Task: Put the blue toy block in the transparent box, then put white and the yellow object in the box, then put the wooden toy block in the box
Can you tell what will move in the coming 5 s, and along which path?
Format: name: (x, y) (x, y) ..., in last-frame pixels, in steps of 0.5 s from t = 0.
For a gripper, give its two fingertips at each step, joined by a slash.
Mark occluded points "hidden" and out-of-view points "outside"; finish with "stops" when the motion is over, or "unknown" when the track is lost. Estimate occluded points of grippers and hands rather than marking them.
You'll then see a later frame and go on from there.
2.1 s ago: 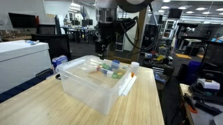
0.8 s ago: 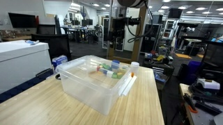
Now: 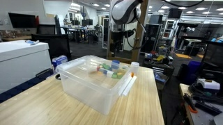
blue toy block: (115, 65) (115, 65) (115, 64) (115, 64) (115, 63) (115, 59) (106, 49) (100, 65) (100, 79) (101, 92) (101, 92)
gripper: (118, 53)/(113, 57) (118, 55)/(115, 59) (116, 58)/(113, 62) (115, 61)/(112, 65) (118, 63)/(116, 66) (117, 61)/(115, 64) (107, 44)/(105, 47) (101, 61)/(101, 66) (102, 55)/(101, 60) (114, 50)/(109, 53) (115, 66)/(108, 68)

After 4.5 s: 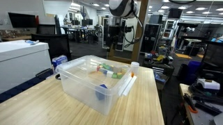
white and yellow toy: (108, 69) (108, 69) (108, 69) (108, 69) (108, 69) (108, 69) (108, 69) (108, 69) (108, 69) (107, 69) (105, 64)
gripper: (113, 49)/(108, 52) (116, 65)/(108, 68) (116, 67)/(108, 70) (108, 67)/(105, 68) (106, 68)/(105, 68) (112, 66)/(107, 69) (115, 64)/(109, 69) (118, 65)/(113, 69) (116, 69)/(112, 73) (113, 70)/(111, 72) (110, 68)/(108, 70)

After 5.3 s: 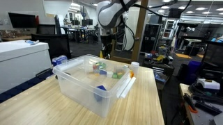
white and yellow toy: (104, 56) (103, 56) (102, 56) (108, 73) (111, 88) stops
gripper: (109, 58)/(108, 60) (108, 52)/(106, 54) (108, 59)/(108, 61) (114, 70)/(117, 73) (112, 69)/(117, 73) (110, 43)/(111, 44) (113, 49)/(108, 51) (114, 54)/(108, 56) (119, 60)/(113, 64) (122, 64)/(117, 69) (122, 66)/(117, 71)

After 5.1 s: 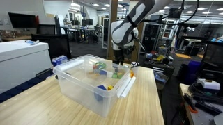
wooden toy block: (117, 70) (117, 70) (113, 63) (108, 53) (111, 67) (113, 76) (112, 82) (111, 84) stops
gripper: (122, 67)/(117, 71) (120, 68)/(116, 72) (117, 63)/(114, 68) (109, 49)/(106, 55) (109, 63)/(112, 70) (109, 71)/(116, 79) (102, 59)/(104, 65) (102, 45)/(96, 47) (108, 47)/(99, 48) stops

